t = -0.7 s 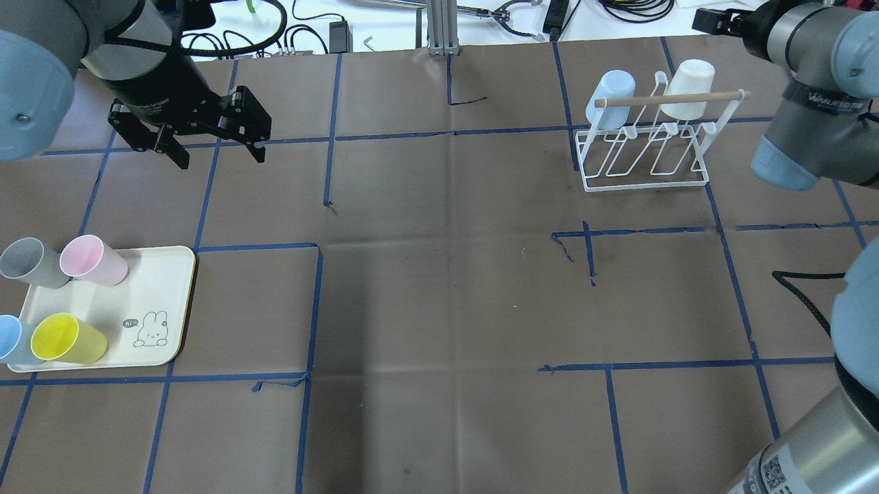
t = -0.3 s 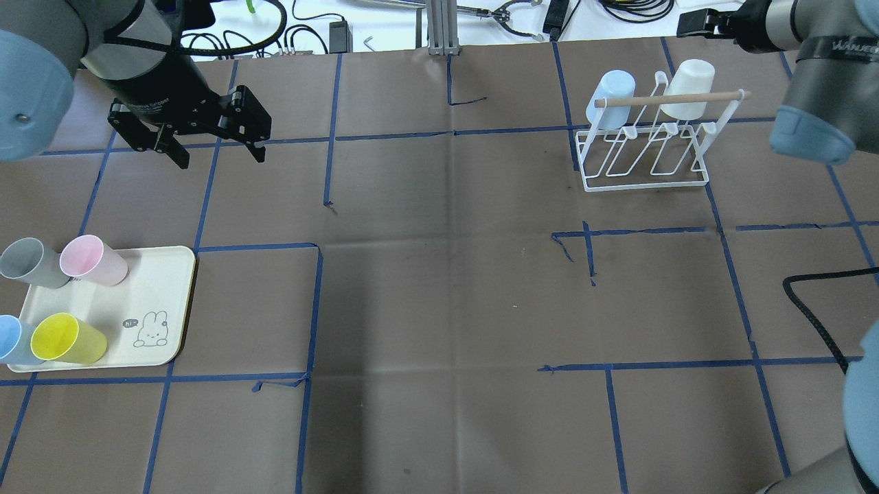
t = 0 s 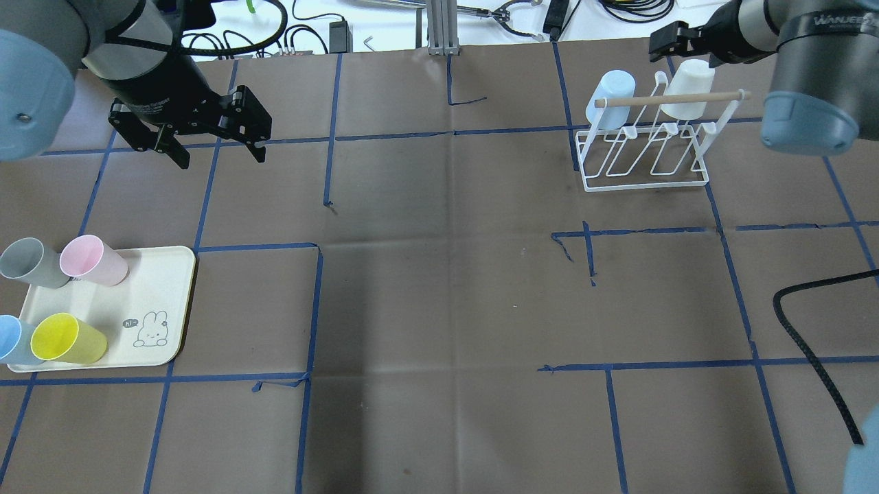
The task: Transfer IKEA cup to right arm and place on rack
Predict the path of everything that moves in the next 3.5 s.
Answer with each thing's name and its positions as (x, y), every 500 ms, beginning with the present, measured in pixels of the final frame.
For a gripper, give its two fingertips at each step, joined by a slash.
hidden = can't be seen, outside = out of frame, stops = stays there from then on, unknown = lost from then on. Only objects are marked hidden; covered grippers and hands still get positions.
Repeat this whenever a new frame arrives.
robot's right gripper: (653, 56)/(707, 62) (624, 102)/(684, 107) (628, 146)/(700, 151) (622, 152)/(698, 159) (604, 158)/(680, 161) (604, 164)/(680, 163) stops

